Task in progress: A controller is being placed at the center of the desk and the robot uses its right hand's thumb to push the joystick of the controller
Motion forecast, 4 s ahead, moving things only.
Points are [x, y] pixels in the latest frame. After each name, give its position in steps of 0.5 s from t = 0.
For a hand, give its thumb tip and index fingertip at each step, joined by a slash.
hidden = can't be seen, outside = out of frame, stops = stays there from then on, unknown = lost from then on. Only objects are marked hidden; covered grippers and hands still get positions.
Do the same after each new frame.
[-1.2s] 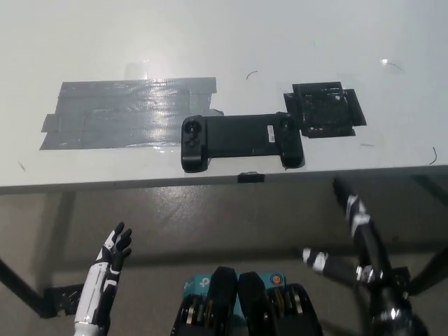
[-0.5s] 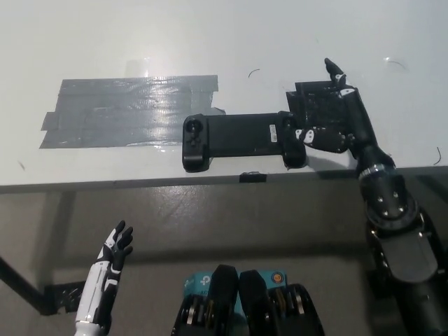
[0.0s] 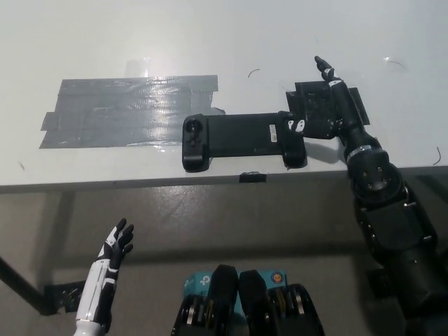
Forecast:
left robot hand: [120, 225]/[125, 219] [120, 219]/[125, 213] [120, 218]/[125, 213] [121, 215]/[126, 209] [121, 214]/[126, 208] [121, 213]/[126, 206] [122, 208]/[126, 202] [123, 203]/[127, 197] [123, 203]/[127, 197]
right robot hand: [281, 123]/[316, 57] [280, 127]/[316, 67] [281, 125]/[317, 62] [284, 116]/[320, 58] [285, 97]/[326, 37] [282, 65]/[337, 0] [279, 129]/[337, 57] [287, 244]/[329, 163] [290, 264]/[325, 191]

